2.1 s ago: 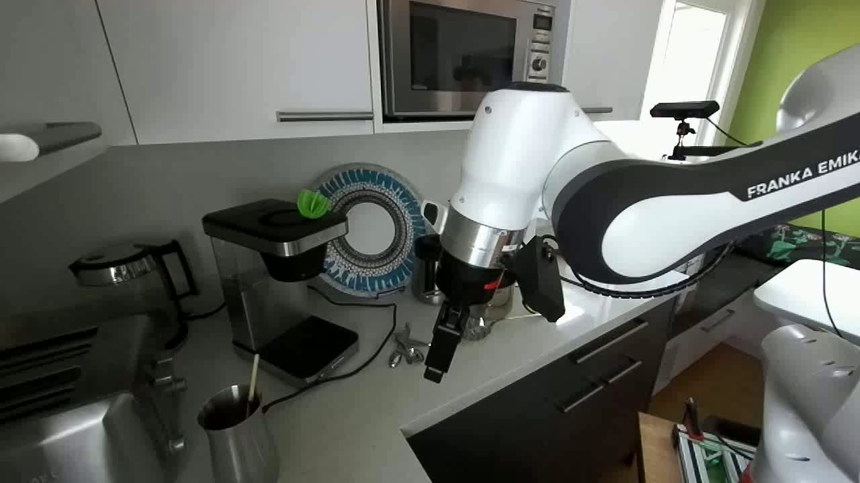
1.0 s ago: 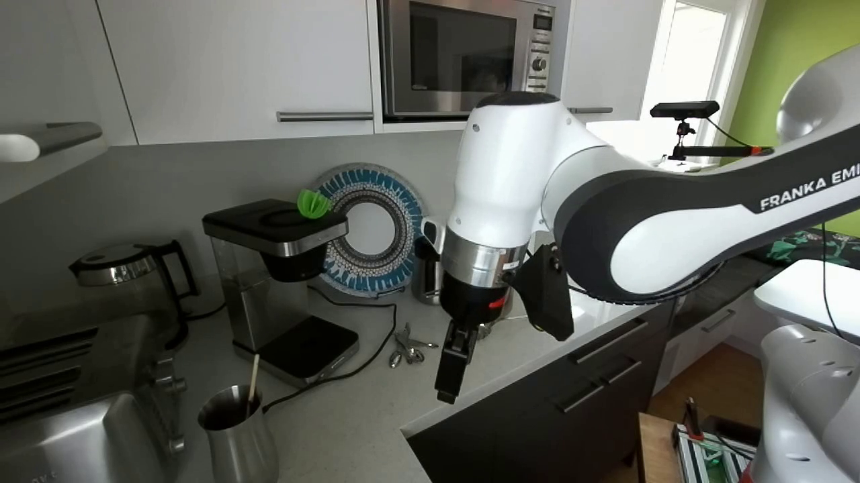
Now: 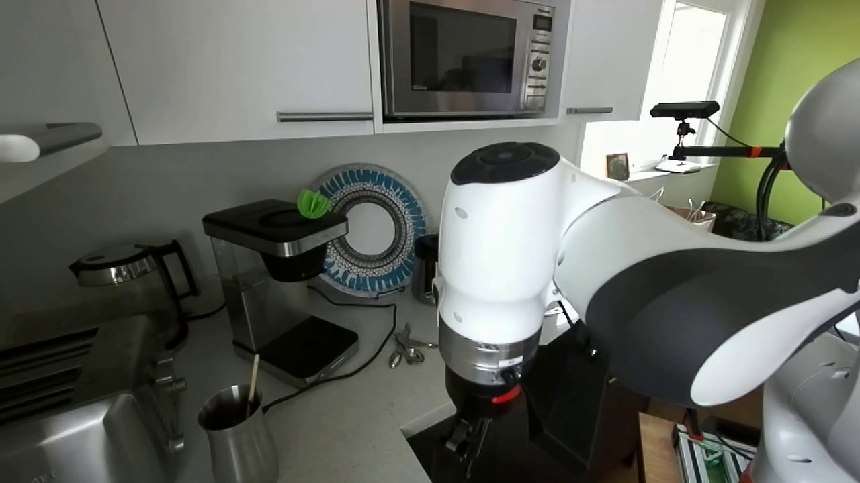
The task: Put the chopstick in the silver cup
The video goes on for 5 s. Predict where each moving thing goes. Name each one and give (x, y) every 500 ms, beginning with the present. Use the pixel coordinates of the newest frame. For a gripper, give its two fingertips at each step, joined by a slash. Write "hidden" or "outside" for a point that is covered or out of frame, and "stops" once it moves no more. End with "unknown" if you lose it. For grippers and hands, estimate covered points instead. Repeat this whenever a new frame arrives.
gripper: (490, 415)/(459, 478) outside outside outside outside outside outside outside outside outside outside

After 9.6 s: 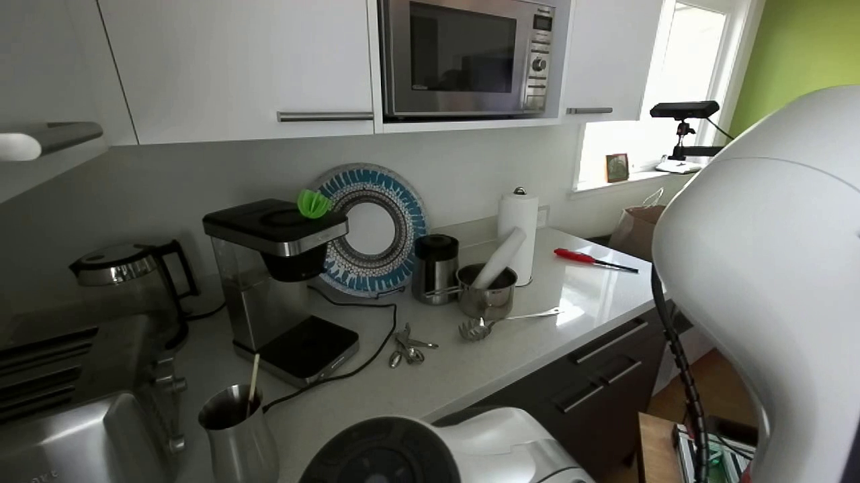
gripper: outside outside outside outside outside outside outside outside outside (389, 407)/(385, 409) (372, 331)/(369, 334)

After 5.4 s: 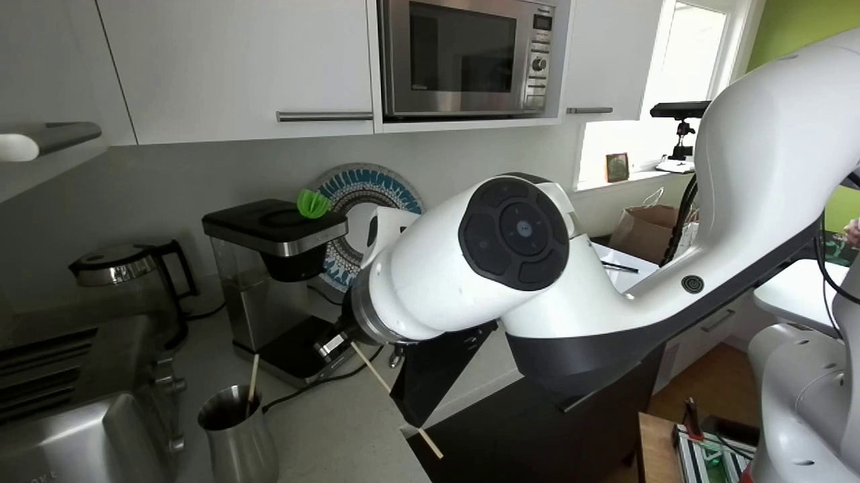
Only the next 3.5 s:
wooden chopstick: (392, 394) (332, 375) (270, 331) (242, 324) (227, 321) (235, 330) (239, 357) (240, 400)
gripper: (341, 325)/(338, 327) (277, 283)/(272, 285) (247, 232)/(242, 233) (217, 194)/(211, 195) (223, 214)/(218, 215) (228, 229)/(223, 230) (236, 255)/(216, 260) (252, 213)/(185, 219)

